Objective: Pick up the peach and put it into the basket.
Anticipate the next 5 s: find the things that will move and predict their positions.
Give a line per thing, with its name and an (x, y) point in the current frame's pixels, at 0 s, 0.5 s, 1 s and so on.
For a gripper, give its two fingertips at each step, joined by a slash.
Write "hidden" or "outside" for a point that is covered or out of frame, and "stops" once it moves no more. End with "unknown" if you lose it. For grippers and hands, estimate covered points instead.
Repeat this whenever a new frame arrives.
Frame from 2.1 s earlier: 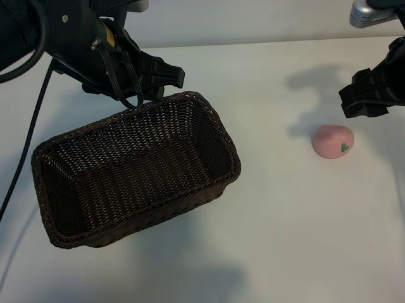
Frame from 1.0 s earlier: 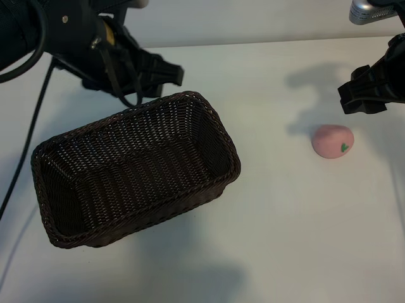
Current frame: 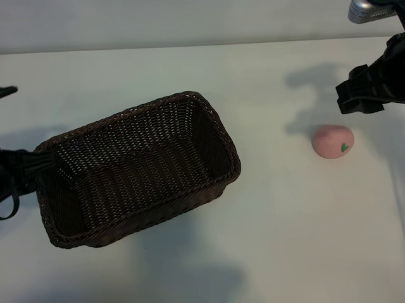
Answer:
dark brown wicker basket: (135, 169) (135, 169) (135, 169) (136, 169) (138, 171) (143, 174) (153, 170) (163, 149) (172, 129) (195, 100) (218, 117)
left gripper: (33, 188)/(48, 165) (52, 193)/(64, 172) (71, 199)/(69, 183) (82, 200)/(58, 196) (80, 203)/(65, 203) (77, 195)/(66, 194) (78, 185)/(69, 184) (86, 162)/(78, 161) (96, 135)/(87, 134) (124, 107)/(115, 107) (151, 122)/(142, 121)

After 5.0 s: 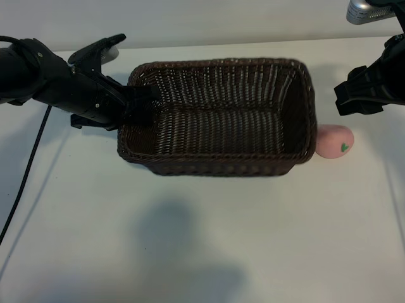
dark brown wicker basket: (218, 117) (211, 120) (209, 119) (210, 123) stops
left gripper: (151, 122)/(142, 121) (146, 122)/(137, 121) (145, 122)/(136, 121) (148, 126)/(135, 124) (152, 125)/(129, 124) (124, 105)/(102, 103) (44, 91)/(25, 92) outside outside outside outside
right gripper: (365, 114)/(357, 109) (365, 114)/(357, 109) (365, 114)/(357, 109) (365, 114)/(357, 109) (365, 114)/(357, 109) (365, 114)/(357, 109) (365, 114)/(357, 109) (365, 114)/(357, 109) (365, 114)/(357, 109) (365, 114)/(357, 109) (356, 118)/(352, 111)

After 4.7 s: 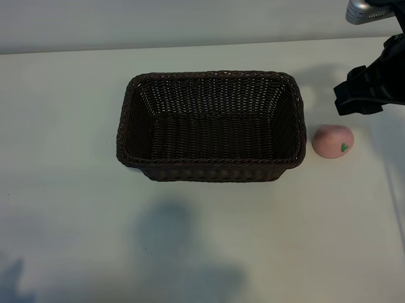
pink peach: (333, 141) (333, 141) (333, 141) (333, 141) (333, 145) (330, 134) (331, 102) (315, 85) (279, 90) (260, 106) (255, 128)
right gripper: (364, 114)/(357, 109) (351, 120)/(350, 112) (338, 127)/(342, 116) (329, 136)/(341, 122) (328, 149)/(338, 132) (332, 140)/(330, 123) (338, 105)/(328, 90) (323, 88)/(312, 72) (287, 93)/(276, 78) (265, 102)/(260, 87) (254, 113)/(260, 96)

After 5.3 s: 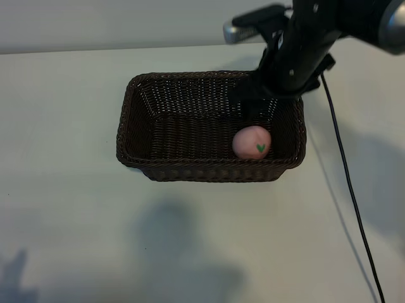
right gripper: (247, 120)/(259, 102) (286, 76)/(301, 59) outside outside outside outside outside outside outside outside outside

